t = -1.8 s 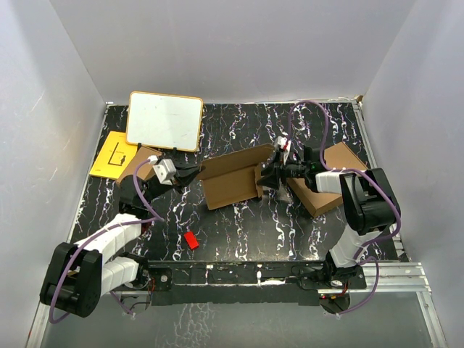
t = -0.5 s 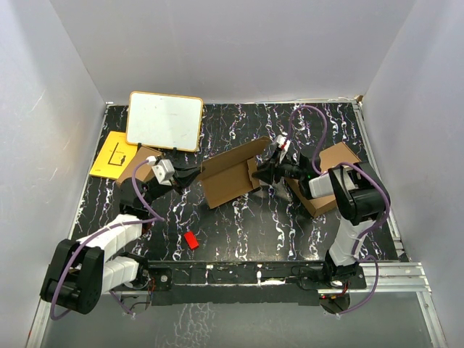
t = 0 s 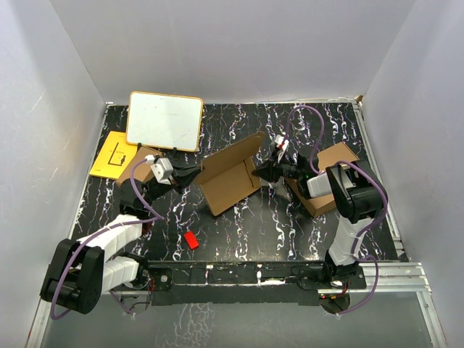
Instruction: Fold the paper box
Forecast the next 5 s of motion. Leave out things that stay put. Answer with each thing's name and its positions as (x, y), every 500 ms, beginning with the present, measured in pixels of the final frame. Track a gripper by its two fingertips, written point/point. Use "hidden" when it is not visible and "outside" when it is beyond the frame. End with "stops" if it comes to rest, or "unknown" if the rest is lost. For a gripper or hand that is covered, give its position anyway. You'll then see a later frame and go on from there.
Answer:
brown folding paper box: (231, 173) (227, 169) (233, 179) (237, 186) stops
robot's left gripper: (204, 165)/(205, 166) (193, 159)/(200, 165) (182, 174)/(195, 173) (178, 188)/(190, 181) (180, 191)/(192, 183) (183, 196)/(194, 185) (184, 196)/(195, 185) (186, 196)/(197, 184) stops
robot's right gripper: (252, 171)/(253, 169) (253, 169)/(254, 167) (266, 179)/(268, 178) (273, 186)/(275, 184) (273, 187)/(274, 186) (275, 186)/(278, 183) (277, 185)/(279, 184) (275, 185)/(278, 183) (271, 187)/(277, 182) (272, 182)/(273, 181) (271, 188)/(277, 182)

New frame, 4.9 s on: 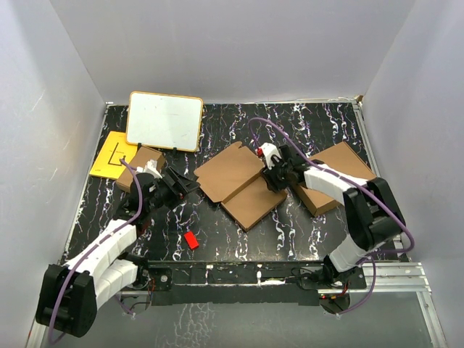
brown folding paper box: (240, 186) (240, 186) (237, 189) (232, 193) stops
small red block: (191, 240) (191, 240) (191, 240) (191, 240) (191, 240) (191, 240) (191, 240) (191, 241) (191, 241) (198, 235) (220, 212)
robot's left gripper: (188, 195)/(199, 184) (188, 195)/(199, 183) (191, 199)/(201, 187) (193, 199)/(206, 188) (181, 191)/(197, 183) (173, 230)/(188, 217) (181, 250)/(201, 241) (185, 243)/(197, 237) (185, 241)/(195, 235) (188, 235)/(195, 232) (216, 208)/(223, 207)
robot's right gripper: (269, 188)/(276, 181) (277, 188)/(279, 186) (267, 195)/(275, 187) (261, 209)/(266, 200) (266, 209)/(268, 196) (268, 204)/(271, 191) (269, 201)/(273, 188) (270, 201)/(274, 188) (270, 201)/(274, 188) (271, 201)/(275, 188) (274, 198)/(278, 186)

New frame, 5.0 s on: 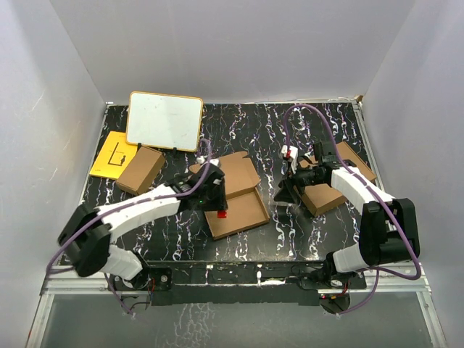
small red block: (222, 210) (233, 212) (233, 212) (233, 212) (233, 212) (233, 212) (233, 212) (233, 212) (235, 214) stops
robot's left gripper: (218, 207)/(226, 207) (228, 204)/(243, 207) (218, 186)/(239, 191) (190, 169)/(207, 164) (179, 181)/(192, 173) (184, 186)/(193, 181) (189, 184)/(195, 180) (193, 180)/(196, 178) stops
robot's right gripper: (274, 198)/(279, 185) (276, 197)/(281, 185) (274, 197)/(279, 185) (269, 183)/(273, 171) (254, 167)/(260, 161) (250, 163)/(257, 161) (248, 163)/(254, 162) stops

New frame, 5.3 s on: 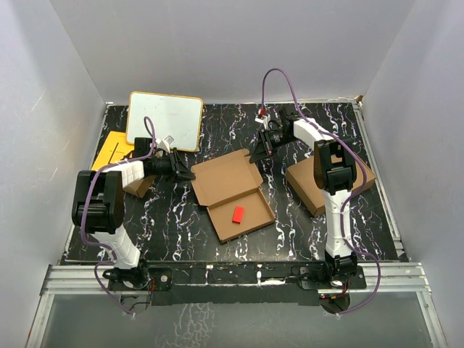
brown folding paper box: (233, 195) (231, 183) (229, 165) (233, 150) (236, 155) (242, 159) (244, 165) (246, 170) (248, 175) (248, 179) (246, 180)
small red block: (238, 215) (235, 205) (229, 187) (231, 172) (232, 175) (238, 179) (238, 181) (239, 183) stops
robot's left gripper: (194, 179)/(195, 177) (195, 164)/(195, 164) (197, 143)/(198, 143) (202, 129)/(203, 129) (209, 134)/(211, 134) (212, 143)/(213, 143) (216, 148)/(217, 148) (217, 156)/(218, 156) (219, 161)/(221, 161) (219, 171)/(221, 171) (218, 177)/(225, 178)
robot's right gripper: (250, 161)/(250, 161) (251, 150)/(252, 150) (250, 137)/(252, 137) (256, 125)/(257, 125) (263, 135)/(264, 135) (266, 138)/(268, 138) (268, 145)/(270, 145) (269, 153)/(271, 153) (271, 160)/(274, 159) (271, 168)/(274, 167) (269, 177)/(275, 174)

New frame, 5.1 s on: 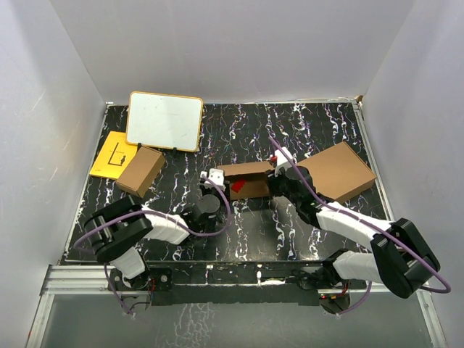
robot's left gripper: (217, 179)/(227, 180) (209, 185)/(228, 190) (207, 183)/(231, 194) (207, 155)/(227, 156) (222, 169)/(231, 168) (221, 172)/(230, 172) (220, 180)/(228, 180) (218, 188)/(227, 187) (218, 189)/(226, 188) (213, 185)/(221, 184) (216, 193)/(221, 192)
robot's right gripper: (267, 180)/(276, 175) (268, 191)/(287, 176) (280, 207)/(288, 182) (264, 159)/(267, 152) (261, 165)/(263, 163) (262, 170)/(264, 168) (263, 176)/(265, 173) (264, 188)/(266, 185) stops

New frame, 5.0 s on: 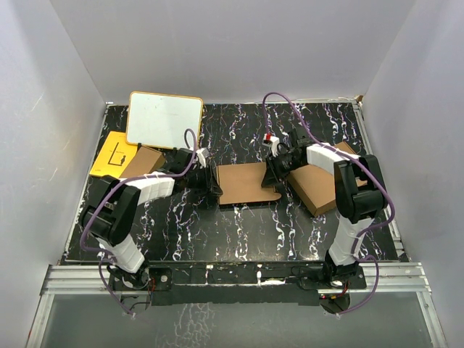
brown folding paper box: (246, 184) (244, 184) (241, 184) (239, 184) (236, 184) (235, 184) (234, 184) (234, 184) (233, 184) (233, 184) (234, 188)
robot's left gripper: (216, 193)/(221, 192) (206, 185)/(222, 182) (207, 193)/(223, 187) (205, 197)/(221, 190) (199, 196)/(215, 188) (197, 190)/(212, 182) stops
robot's right gripper: (261, 185)/(263, 184) (270, 179)/(275, 176) (270, 179)/(275, 177) (263, 181)/(266, 181) (258, 179)/(260, 178) (256, 179)/(262, 176) (269, 180)/(271, 178) (277, 177)/(284, 173) (258, 177)/(264, 175) (258, 176)/(263, 175) (257, 178)/(259, 178)

